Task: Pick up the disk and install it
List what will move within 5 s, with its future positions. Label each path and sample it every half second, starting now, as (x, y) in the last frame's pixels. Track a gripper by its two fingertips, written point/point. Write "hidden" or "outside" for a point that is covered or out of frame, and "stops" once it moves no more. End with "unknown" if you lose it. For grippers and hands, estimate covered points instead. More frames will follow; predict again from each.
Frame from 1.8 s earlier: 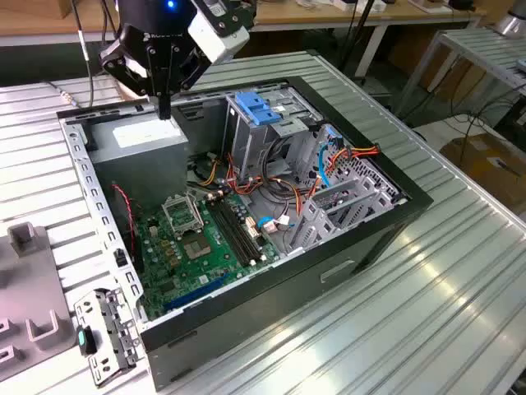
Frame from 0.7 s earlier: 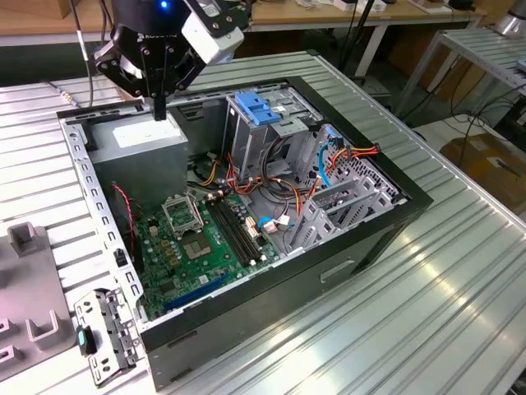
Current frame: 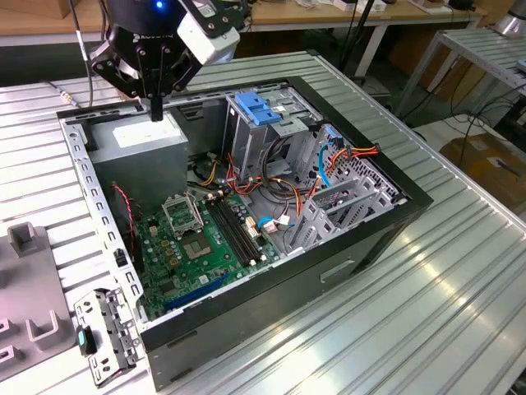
gripper: (158, 119)/(158, 120) (156, 120)/(155, 120) (154, 120)/(154, 121) (154, 121)/(153, 121) (152, 121)/(152, 121) (150, 121)/(149, 122) (148, 122)/(147, 122) (146, 122)/(145, 122) (144, 123)/(143, 123) stops

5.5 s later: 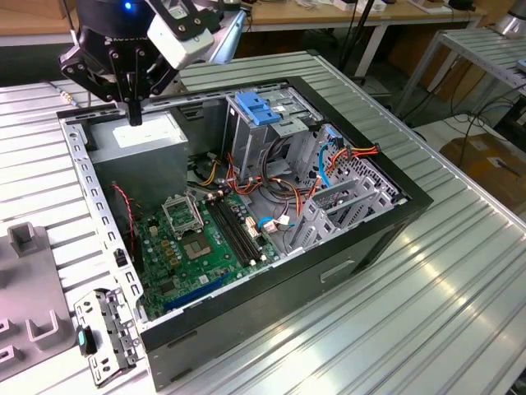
gripper: (137, 124)/(137, 124) (135, 125)/(135, 125) (133, 125)/(133, 125) (131, 126)/(130, 126) (129, 126)/(129, 126) (128, 126)/(127, 126) (125, 127)/(125, 127) (123, 127)/(122, 127) (120, 128)/(119, 128) (117, 129)/(117, 129) (115, 129)/(114, 129)

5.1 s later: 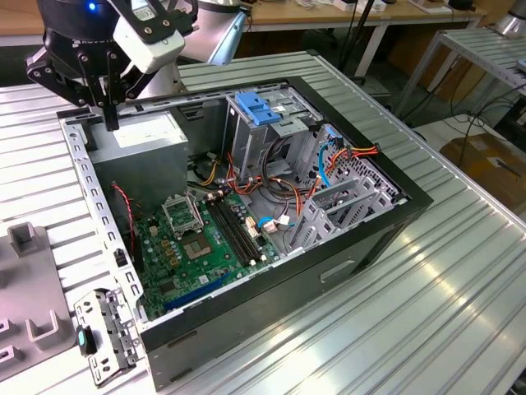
gripper: (114, 129)/(114, 129) (112, 130)/(111, 130) (110, 130)/(109, 130) (107, 131)/(107, 131) (104, 132)/(104, 132) (100, 132)/(99, 132) (95, 133)/(95, 133) (91, 134)/(91, 134) (88, 135)/(87, 135) (84, 136)/(84, 136) (81, 136)/(81, 137)

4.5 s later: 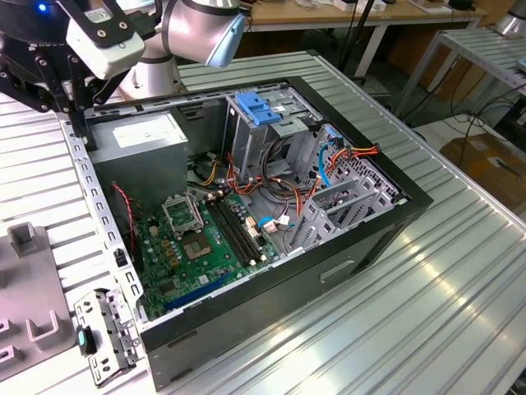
gripper: (84, 136)/(84, 136) (81, 136)/(81, 137) (79, 137)/(78, 137) (76, 138)/(75, 138) (73, 138)/(72, 138) (70, 139)/(69, 139) (67, 140)/(66, 140) (57, 142)/(56, 142) (48, 143)/(48, 144) (43, 144)/(42, 144) (34, 146)/(33, 146)

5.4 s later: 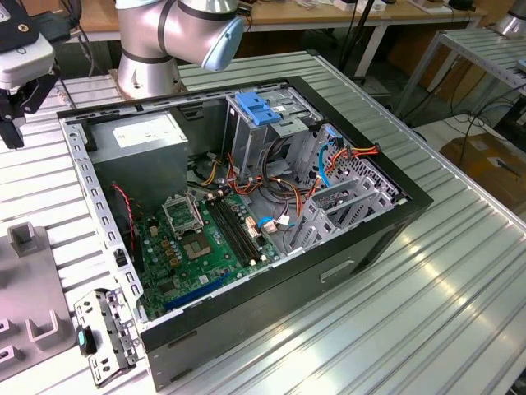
gripper: (22, 148)/(21, 148) (15, 149)/(15, 149) (15, 149)/(15, 149) (15, 149)/(14, 149) (14, 147)/(13, 147) (6, 146)/(5, 146) outside outside outside outside outside

